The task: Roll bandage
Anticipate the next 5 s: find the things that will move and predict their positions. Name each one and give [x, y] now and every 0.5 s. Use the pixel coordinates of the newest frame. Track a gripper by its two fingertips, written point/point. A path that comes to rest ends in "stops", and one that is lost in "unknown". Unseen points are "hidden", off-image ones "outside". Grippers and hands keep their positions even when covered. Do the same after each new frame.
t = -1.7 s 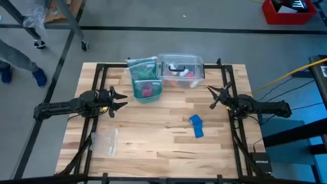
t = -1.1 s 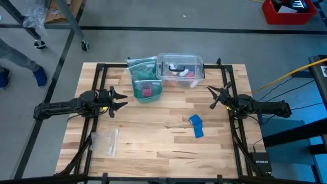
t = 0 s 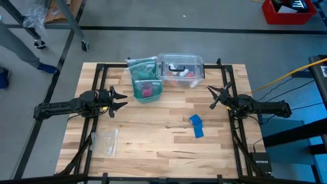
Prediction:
robot's right gripper: [207, 88]/[208, 87] [207, 88]/[208, 87] [207, 88]/[208, 86] [206, 90]/[208, 87] [202, 104]/[202, 96] [199, 114]/[199, 108] [200, 120]/[201, 116] [196, 123]/[197, 118] [192, 124]/[192, 119] stops

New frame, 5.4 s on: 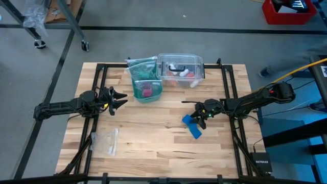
blue bandage roll: [192, 126] [191, 127] [183, 125] [172, 105] [166, 99] [161, 94] [161, 94] [161, 93] [161, 96] [161, 99] [162, 103]
robot's left gripper: [128, 96]/[128, 101] [128, 96]/[128, 101] [128, 96]/[128, 101] [128, 94]/[128, 98] [137, 99]/[136, 104] [155, 98]/[156, 104] [157, 99]/[157, 105] [157, 105]/[157, 105] [155, 114]/[155, 114] [156, 113]/[156, 113] [159, 108]/[159, 108]
robot's right gripper: [189, 122]/[190, 118] [189, 121]/[189, 120] [183, 120]/[183, 120] [175, 105]/[175, 105] [166, 94]/[166, 94] [166, 95]/[166, 95] [166, 95]/[166, 94] [166, 90]/[166, 90] [167, 86]/[167, 86] [166, 93]/[166, 93] [168, 103]/[168, 102]

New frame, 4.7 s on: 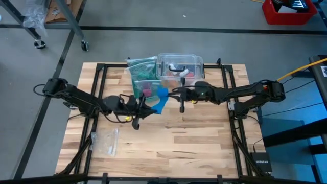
blue bandage roll: [161, 100] [163, 105] [164, 108] [163, 106] [164, 109] [165, 109] [163, 97] [163, 97] [162, 95] stops
robot's left gripper: [157, 111]/[157, 111] [161, 104]/[161, 104] [159, 98]/[159, 98] [157, 95]/[158, 97] [155, 85]/[157, 90] [153, 87]/[156, 92] [155, 98]/[156, 104] [155, 95]/[157, 100] [156, 95]/[158, 100] [158, 92]/[160, 98] [161, 96]/[162, 98]
robot's right gripper: [167, 96]/[167, 96] [169, 109]/[169, 108] [170, 113]/[170, 113] [170, 113]/[170, 113] [171, 114]/[170, 114] [170, 110]/[169, 110] [167, 100]/[167, 100] [167, 99]/[167, 99] [166, 96]/[166, 96] stops

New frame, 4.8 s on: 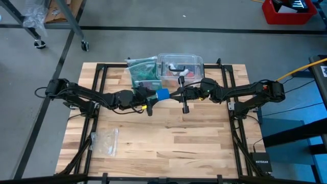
blue bandage roll: [162, 94] [162, 94] [162, 95] [163, 100] [163, 102] [164, 107] [166, 116] [165, 115] [165, 104] [166, 91] [166, 90]
robot's left gripper: [160, 92]/[162, 97] [162, 102]/[162, 102] [162, 106]/[162, 106] [162, 101]/[162, 101] [162, 100]/[163, 101] [162, 99]/[163, 101] [162, 94]/[163, 98] [162, 99]/[163, 104] [161, 98]/[162, 103] [155, 91]/[156, 96] [155, 93]/[156, 98]
robot's right gripper: [166, 96]/[166, 96] [166, 92]/[166, 91] [166, 95]/[166, 95] [167, 104]/[167, 103] [167, 106]/[167, 106] [169, 112]/[169, 112] [170, 115]/[170, 115] [170, 115]/[170, 115] [168, 110]/[168, 110] [170, 90]/[170, 90] [172, 90]/[172, 90]

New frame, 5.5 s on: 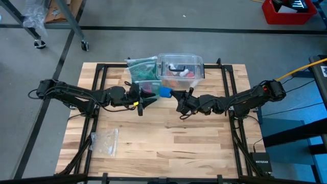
blue bandage roll: [166, 92] [165, 94] [164, 96] [164, 96] [163, 98] [161, 104] [161, 109] [164, 115] [168, 122] stops
robot's left gripper: [156, 95]/[157, 99] [159, 96]/[160, 99] [162, 95]/[162, 99] [162, 100]/[162, 100] [162, 97]/[162, 97] [157, 93]/[157, 93] [159, 116]/[159, 116] [167, 132]/[167, 132] [169, 127]/[169, 127] [168, 122]/[168, 122] [167, 119]/[169, 120]
robot's right gripper: [171, 92]/[170, 92] [169, 95]/[169, 95] [169, 96]/[169, 96] [168, 97]/[168, 97] [169, 95]/[168, 97] [180, 88]/[178, 87] [184, 85]/[184, 83] [184, 85]/[184, 83] [182, 87]/[182, 85] stops

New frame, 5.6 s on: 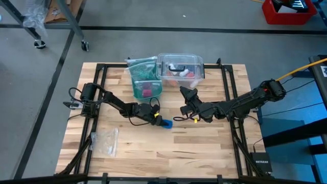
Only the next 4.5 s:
blue bandage roll: [167, 124] [166, 122] [165, 123] [161, 121] [159, 118] [159, 116] [160, 113] stops
robot's left gripper: [167, 125]/[168, 125] [166, 121]/[168, 121] [164, 123]/[165, 124] [157, 117]/[159, 118] [154, 119]/[156, 119] [154, 117]/[155, 118] [138, 118]/[139, 120] [111, 126]/[113, 127] [106, 130]/[109, 131] [103, 131]/[106, 133]

